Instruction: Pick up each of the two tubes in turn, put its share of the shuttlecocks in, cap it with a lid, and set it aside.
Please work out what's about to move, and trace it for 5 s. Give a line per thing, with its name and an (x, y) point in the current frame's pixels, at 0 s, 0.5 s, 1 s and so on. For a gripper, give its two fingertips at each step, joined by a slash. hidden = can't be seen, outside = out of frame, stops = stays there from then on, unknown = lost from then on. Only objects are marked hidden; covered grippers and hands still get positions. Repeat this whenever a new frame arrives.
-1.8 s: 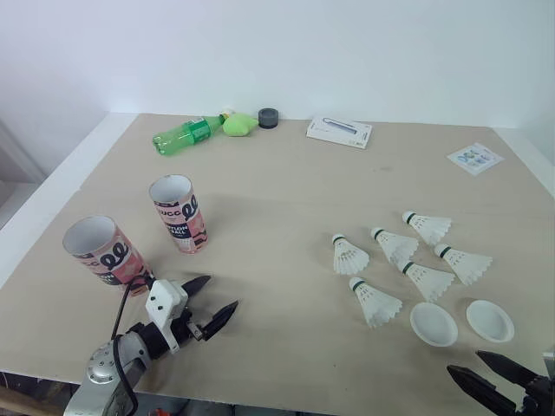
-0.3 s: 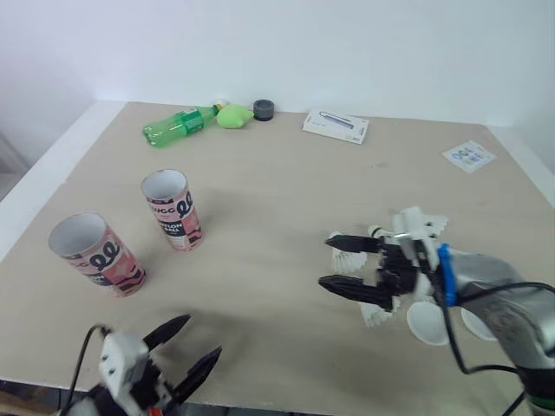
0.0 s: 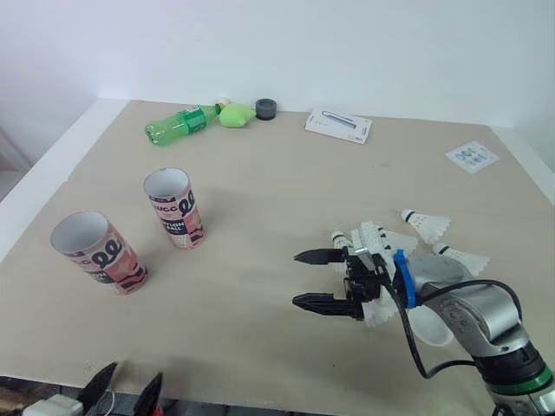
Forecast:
pink shuttlecock tube: (97, 252) (97, 252) (97, 252) (97, 252) (95, 248) (144, 262) (202, 272) (236, 269) (250, 266) (254, 266) (260, 267)
white shuttlecock: (392, 242) (392, 242) (392, 242) (392, 242) (392, 242) (392, 242) (392, 242) (392, 242) (398, 243) (400, 244) (403, 244)
left gripper: (117, 362)/(161, 373) (62, 324)/(110, 324) (81, 282)/(126, 288) (83, 259)/(131, 265) (85, 254)/(129, 258) (134, 263)/(170, 285) (190, 265)/(207, 303) (225, 257)/(230, 300) (239, 255)/(242, 295) (244, 256)/(247, 295) (249, 257)/(251, 296)
right gripper: (294, 258)/(292, 301) (292, 256)/(290, 300) (292, 254)/(288, 298) (291, 255)/(286, 298) (290, 255)/(285, 298) (310, 253)/(307, 296) (334, 251)/(329, 293) (364, 254)/(354, 297) (392, 272)/(380, 313) (394, 314)/(381, 352) (382, 317)/(364, 348)

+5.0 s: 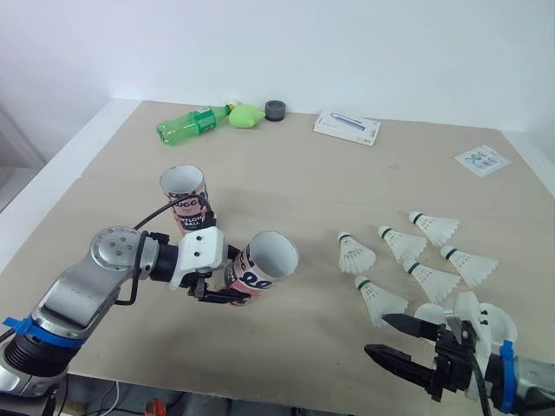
white shuttlecock: (381, 301) (383, 296) (381, 294) (366, 292) (333, 260) (307, 235) hidden hidden hidden hidden hidden
white shuttlecock: (356, 253) (356, 253) (356, 253) (356, 253) (356, 253) (356, 253) (356, 253) (356, 253) (356, 253) (349, 243) (355, 222)
right gripper: (382, 317)/(364, 348) (388, 311)/(367, 326) (389, 310)/(370, 313) (376, 308)/(368, 310) (349, 271)/(342, 278) (320, 236)/(316, 256) (320, 250)/(319, 284) (341, 279)/(329, 307) (344, 261)/(325, 282) (344, 255)/(334, 261) (358, 238)/(351, 241)

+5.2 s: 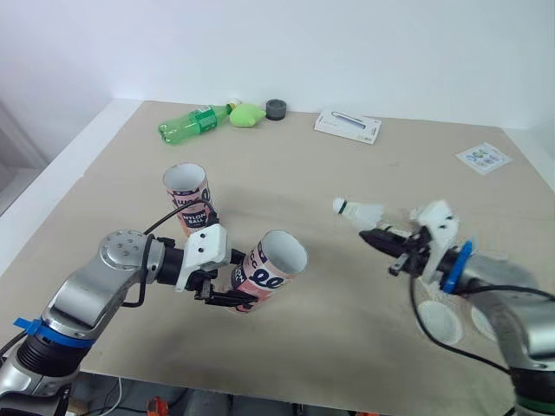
pink shuttlecock tube: (268, 270) (268, 270) (268, 270) (268, 270) (280, 274) (293, 278) (300, 276) (301, 274) stops
white shuttlecock: (359, 212) (338, 224) (311, 237) hidden hidden hidden hidden hidden hidden hidden hidden
white shuttlecock: (433, 280) (433, 280) (433, 280) (433, 280) (437, 280) (441, 281) (443, 281) (444, 274) (444, 274) (450, 254) (414, 246)
white shuttlecock: (403, 244) (403, 244) hidden hidden hidden (413, 244) (413, 244) (413, 244) (405, 245) (396, 247) (391, 246)
left gripper: (256, 259)/(258, 299) (256, 259)/(258, 299) (256, 259)/(258, 299) (256, 259)/(259, 299) (268, 264)/(270, 304) (281, 269)/(282, 308) (288, 266)/(289, 306) (290, 263)/(290, 302) stops
right gripper: (365, 231)/(359, 233) (362, 237)/(356, 246) (337, 240)/(332, 250) (310, 220)/(329, 283) (377, 250)/(377, 296) (444, 279)/(426, 309) (459, 287)/(435, 308) (457, 287)/(426, 296) (449, 289)/(437, 292) (450, 271)/(444, 272) (418, 259)/(412, 265)

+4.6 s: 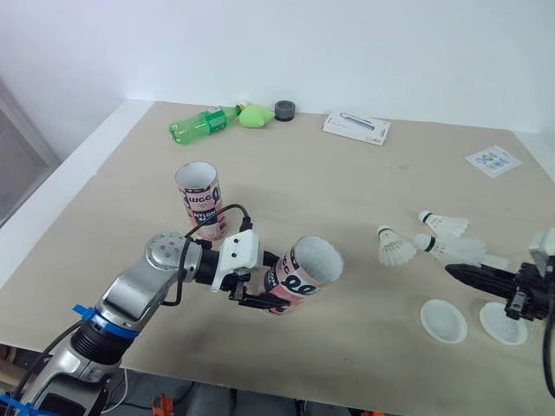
pink shuttlecock tube: (302, 274) (302, 271) (302, 268) (303, 267) (303, 267) (302, 266) (302, 266) (301, 265) (302, 263) (307, 263) (314, 264)
white shuttlecock: (452, 249) (404, 245) (356, 242) (329, 246) (316, 256) (314, 256) hidden hidden (310, 255) (315, 254) (324, 252)
white shuttlecock: (395, 247) (391, 246) (387, 246) stops
left gripper: (290, 263)/(291, 303) (291, 261)/(292, 300) (292, 258)/(292, 298) (292, 257)/(292, 296) (292, 257)/(292, 296) (292, 257)/(292, 295) (292, 256)/(292, 294) (292, 255)/(292, 292) (292, 254)/(292, 291) (296, 254)/(297, 291) (303, 255)/(306, 293)
right gripper: (451, 266)/(445, 268) (409, 258)/(403, 264) (368, 249)/(362, 260) (350, 234)/(349, 253) (347, 213)/(355, 245) (325, 245)/(329, 258) (301, 263)/(304, 268) (289, 269)/(291, 274) (298, 259)/(301, 264) (331, 242)/(333, 247) (373, 224)/(373, 230)

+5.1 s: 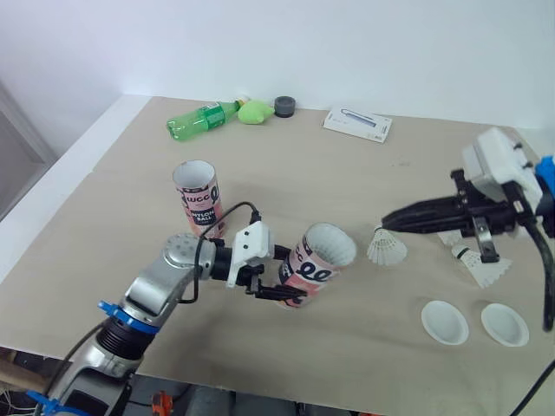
pink shuttlecock tube: (316, 264) (316, 263) (316, 262) (317, 262) (320, 261) (321, 258) (324, 261) stops
white round lid: (443, 321) (443, 321) (443, 321) (442, 319) (441, 316) (426, 299) (408, 252) (382, 238) (347, 253) (336, 244) (338, 240)
left gripper: (304, 256)/(308, 294) (306, 255)/(311, 292) (307, 255)/(315, 291) (310, 255)/(318, 291) (313, 253)/(321, 289) (315, 251)/(323, 285) (317, 253)/(322, 289) stops
right gripper: (382, 220)/(382, 226) (402, 242)/(403, 259) (422, 264)/(424, 292) (433, 279)/(435, 310) (433, 288)/(434, 304) (419, 274)/(417, 281) (397, 226)/(396, 232) (365, 214)/(367, 220) (324, 234)/(329, 240) (317, 228)/(321, 234) (318, 223)/(321, 228)

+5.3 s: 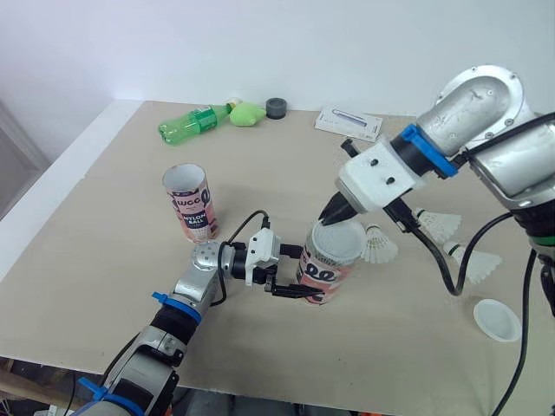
right gripper: (318, 219)/(322, 224) (315, 224)/(318, 229) (309, 228)/(313, 233) (311, 229)/(315, 234) (319, 230)/(323, 235) (330, 231)/(333, 237) (334, 236)/(338, 242) (332, 246)/(336, 252) (332, 253)/(336, 259) (334, 254)/(337, 259) (344, 229)/(348, 235)

